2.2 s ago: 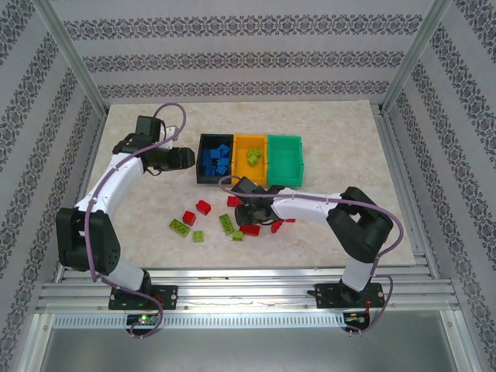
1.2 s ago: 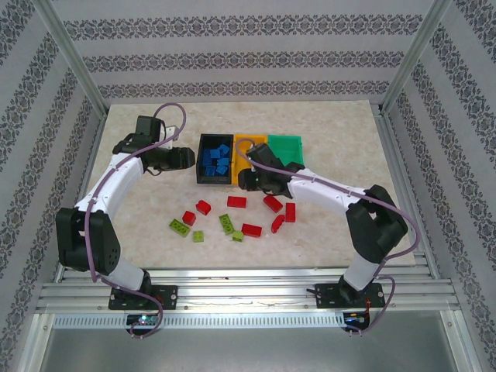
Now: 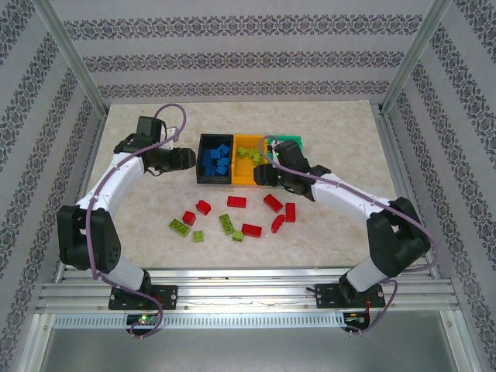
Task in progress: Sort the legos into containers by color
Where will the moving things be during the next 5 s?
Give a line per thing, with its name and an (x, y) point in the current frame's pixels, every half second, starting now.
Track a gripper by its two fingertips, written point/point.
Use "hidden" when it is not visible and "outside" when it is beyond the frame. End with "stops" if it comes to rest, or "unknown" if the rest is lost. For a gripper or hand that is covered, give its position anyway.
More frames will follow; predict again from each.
long lime green brick: (226, 224) (226, 224) (226, 224) (226, 224) (226, 221) (230, 213) hidden hidden (250, 167) stops
robot's left gripper: (178, 164)/(193, 161) (200, 196)/(216, 194) (215, 226)/(231, 227) (219, 228)/(235, 226) (223, 225)/(231, 224) (229, 215)/(236, 214) (237, 179)/(244, 179) (238, 157)/(247, 158) (238, 158)/(255, 158) (233, 174)/(249, 173) (220, 212)/(236, 211)
robot's right gripper: (258, 173)/(273, 172) (270, 175)/(285, 174) (272, 180)/(286, 177) stops

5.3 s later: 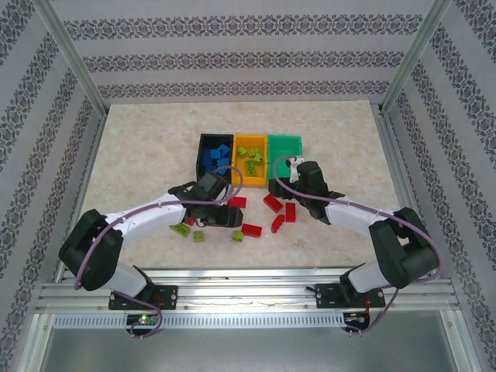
small lime green brick: (238, 236) hidden hidden hidden hidden hidden hidden hidden (257, 167) stops
robot's left gripper: (223, 220)/(239, 222) (225, 228)/(241, 232) (228, 235)/(242, 241) (232, 233)/(239, 236) (241, 194)/(248, 196) (238, 161)/(254, 163) (222, 171)/(238, 174) (202, 183)/(218, 185) (192, 214)/(207, 214) (193, 237)/(207, 236) (193, 238)/(205, 237)

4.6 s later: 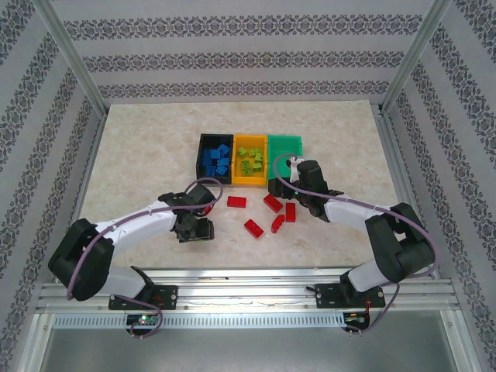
robot's left gripper: (193, 238)/(208, 237) (195, 237)/(204, 237) (209, 213)/(217, 214) (238, 167)/(245, 168) (236, 159)/(252, 162) (207, 180)/(224, 183) (176, 204)/(193, 204) (171, 219)/(190, 218) (169, 225)/(191, 223) (169, 228)/(192, 227) (172, 227)/(195, 227)

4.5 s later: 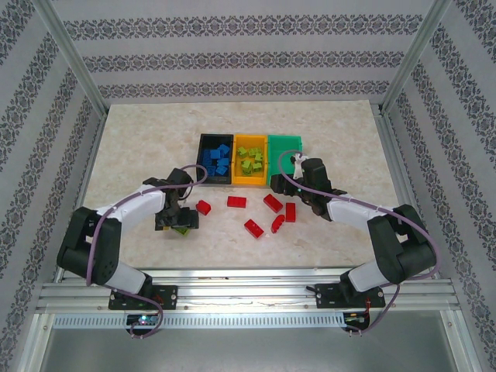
small lime green brick: (246, 164) (246, 164) (246, 164) (246, 164) (246, 164) (246, 164) (246, 164) (245, 162) (244, 159) (242, 156) (241, 155)
long lime green brick: (180, 228) (183, 229) (187, 230) (189, 232) (191, 234) (197, 234) (210, 213) (250, 165) (252, 160) (250, 158) (250, 157)
robot's left gripper: (169, 228)/(192, 227) (171, 228)/(194, 227) (178, 226)/(200, 225) (199, 223)/(220, 226) (192, 226)/(212, 228) (194, 232)/(204, 233) (203, 217)/(211, 218) (237, 159)/(247, 159) (244, 147)/(257, 149) (223, 163)/(236, 163) (200, 160)/(214, 159)
robot's right gripper: (273, 178)/(288, 178) (273, 178)/(288, 178) (273, 178)/(288, 178) (273, 178)/(288, 178) (273, 179)/(287, 178) (272, 179)/(287, 179) (272, 179)/(287, 179) (273, 179)/(288, 179) (275, 177)/(290, 178) (276, 177)/(291, 178) (288, 194)/(303, 196)

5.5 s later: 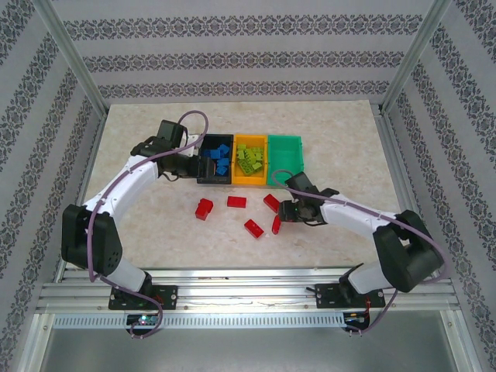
long red brick: (291, 212) hidden hidden hidden hidden hidden (277, 163) stops
long red brick: (277, 224) (277, 225) (277, 225) (277, 225) (277, 225) (277, 225) (278, 225) (279, 224) (280, 212) (287, 171) (286, 164)
robot's right gripper: (284, 213)/(299, 213) (285, 210)/(293, 210) (286, 201)/(293, 201) (284, 160)/(291, 161) (273, 154)/(287, 156) (266, 189)/(280, 188) (270, 217)/(285, 217) (275, 222)/(283, 222) (274, 210)/(280, 210) (286, 166)/(293, 168) (283, 146)/(292, 148)

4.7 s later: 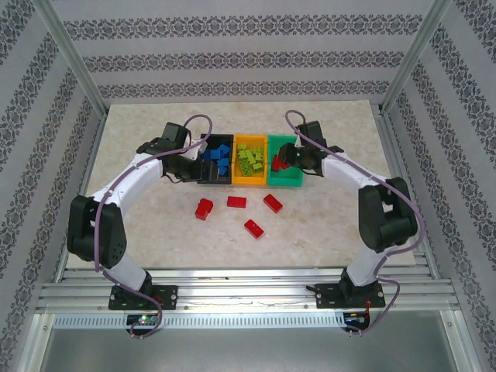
long red brick: (284, 160) (287, 166) hidden hidden hidden (287, 166) (287, 166) (287, 166) (287, 167) (290, 170) hidden
long red brick: (273, 203) (273, 203) (273, 203) hidden hidden hidden hidden hidden (295, 149) hidden hidden
robot's right gripper: (282, 155)/(289, 157) (283, 147)/(292, 149) (269, 185)/(280, 183) (264, 198)/(276, 195) (258, 201)/(270, 197) (257, 202)/(269, 197) (257, 206)/(264, 203) (266, 184)/(274, 183) (291, 149)/(301, 150) (283, 156)/(296, 157) (258, 201)/(271, 196)

